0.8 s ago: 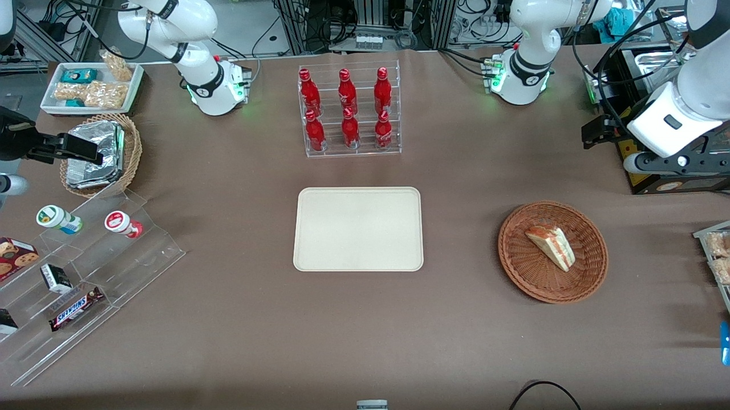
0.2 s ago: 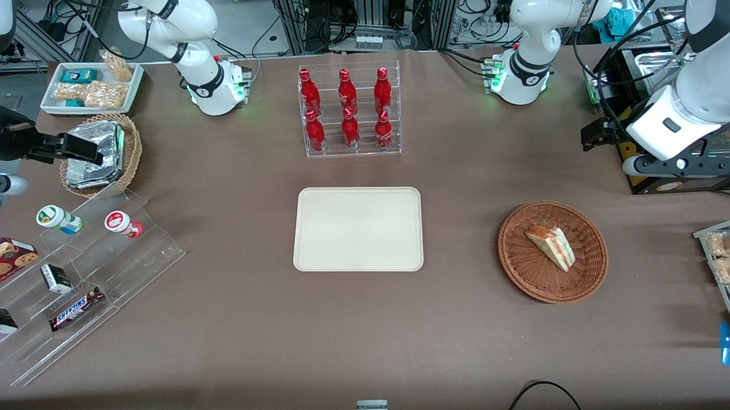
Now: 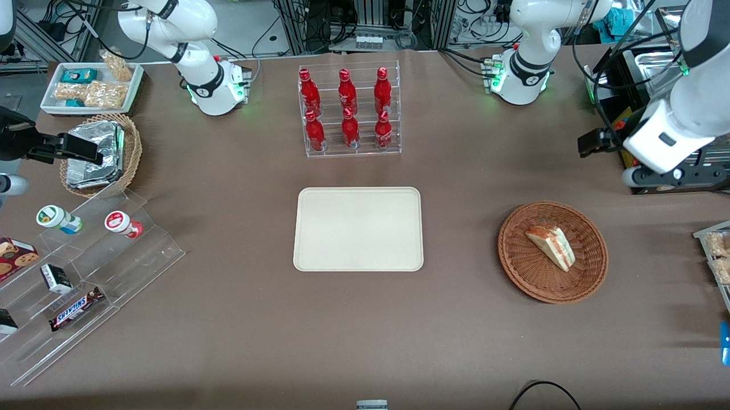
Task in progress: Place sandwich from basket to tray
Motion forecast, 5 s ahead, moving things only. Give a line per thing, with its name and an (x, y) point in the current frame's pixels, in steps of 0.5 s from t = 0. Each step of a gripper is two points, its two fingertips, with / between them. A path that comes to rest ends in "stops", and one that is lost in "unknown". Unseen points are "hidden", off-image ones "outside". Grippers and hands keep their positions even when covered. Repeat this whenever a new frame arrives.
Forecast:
triangular sandwich: (552, 246) (552, 246) (552, 246) (552, 246) (552, 246) (552, 246) (550, 246) (529, 243) (478, 233) (417, 221) (367, 213)
gripper: (584, 153)/(631, 151) (563, 189)/(604, 182) (539, 225)/(572, 216) (535, 234)/(561, 217) (536, 239)/(561, 221) (538, 247)/(560, 229) (543, 244)/(552, 235) (537, 236)/(541, 233) (474, 222)/(480, 220) (415, 205)/(421, 205) (362, 201)/(370, 201)

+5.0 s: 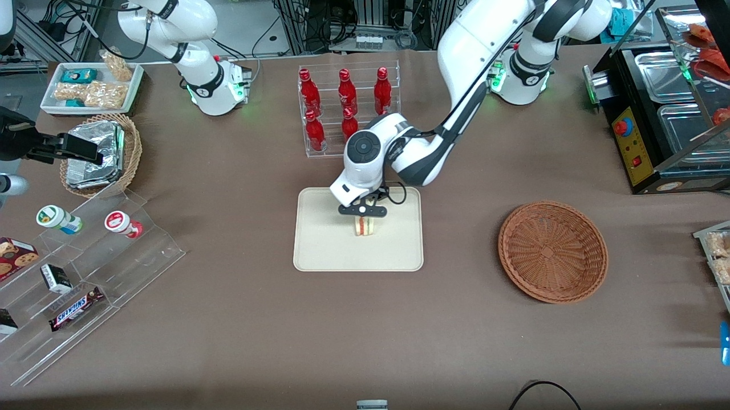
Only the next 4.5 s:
gripper: (360, 201)/(369, 201) (345, 203)/(373, 204) (343, 209)/(373, 210) (396, 199)/(432, 198) (487, 160)/(529, 164) (573, 118)/(621, 122) (582, 109)/(632, 110) (579, 112)/(629, 107) (580, 112)/(630, 106) (582, 124)/(632, 118)

